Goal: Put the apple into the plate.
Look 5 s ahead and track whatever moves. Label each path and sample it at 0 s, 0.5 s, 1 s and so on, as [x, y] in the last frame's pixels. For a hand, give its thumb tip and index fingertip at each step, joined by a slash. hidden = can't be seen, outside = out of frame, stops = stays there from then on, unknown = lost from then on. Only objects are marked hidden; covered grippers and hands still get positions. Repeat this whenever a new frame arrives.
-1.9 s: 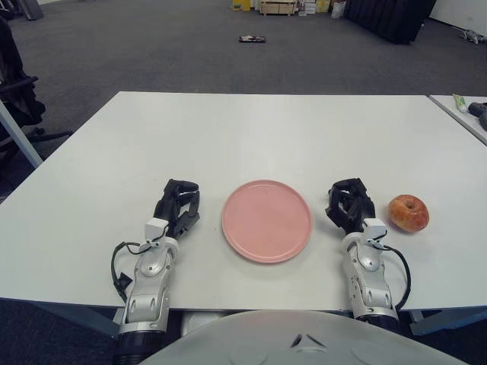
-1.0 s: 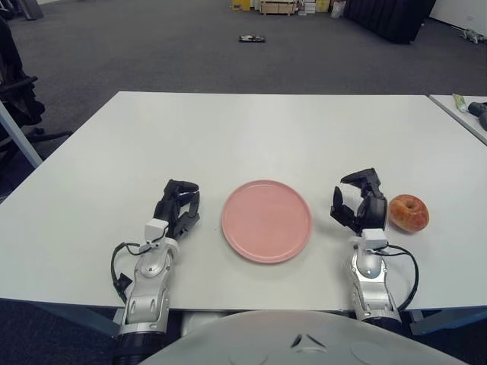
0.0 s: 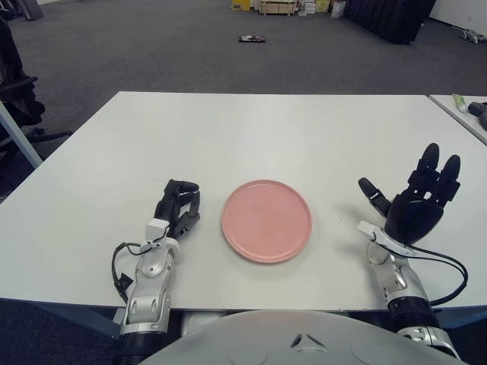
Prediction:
right robot hand: [361, 179]/[435, 144] [371, 183]/[448, 159] [380, 187]/[461, 175] [374, 198]/[445, 180] [368, 203]/[430, 180] [370, 205]/[421, 184] [376, 205]/[416, 190] [381, 205]/[415, 195] [396, 200]/[419, 196] [406, 198]/[423, 192] [411, 195]/[427, 187]

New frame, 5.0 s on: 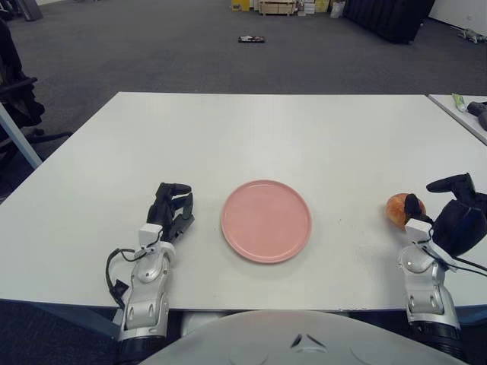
red apple: [406, 211] [406, 211] [406, 211] [406, 211] [403, 210] [403, 203] [401, 198] [397, 192] [394, 187] [392, 185] [390, 185]
right robot hand: [411, 195]/[427, 187] [401, 206]/[429, 184] [392, 217]/[431, 180] [395, 232]/[438, 180] [381, 242]/[416, 183] [386, 228]/[416, 172] [385, 217]/[410, 163] [379, 210]/[402, 157] [376, 202]/[396, 152] [375, 199]/[389, 160] [374, 198]/[382, 168]

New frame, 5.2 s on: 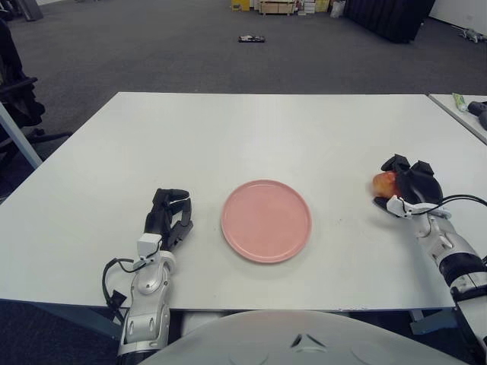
red apple: [390, 186] [385, 187] [379, 181] [353, 161] [326, 148] [292, 167] [266, 185] [270, 196] [274, 206] [276, 213] [276, 213]
right robot hand: [374, 199]/[381, 169] [368, 199]/[377, 170] [361, 193]/[371, 162] [339, 177]/[343, 142] [315, 168]/[313, 131] [288, 190]/[275, 153] [268, 209]/[245, 172] [277, 220]/[243, 182] [285, 231]/[242, 192] [292, 227]/[248, 181] [296, 200]/[263, 140]

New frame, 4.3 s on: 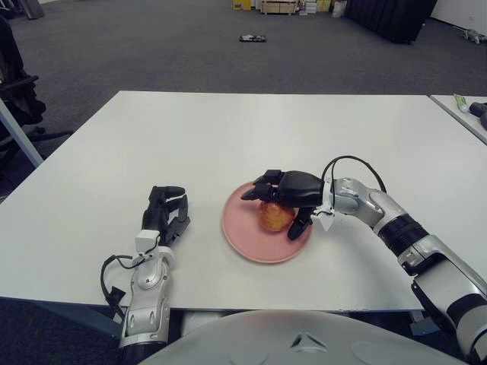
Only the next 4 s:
right robot hand: [291, 238]/[241, 198] [294, 211]/[257, 157] [298, 184]/[273, 115] [307, 160]/[299, 100] [321, 139]/[331, 101] [324, 149]/[333, 124] [328, 160]/[334, 147] [330, 170]/[335, 167] [331, 181]/[333, 178]

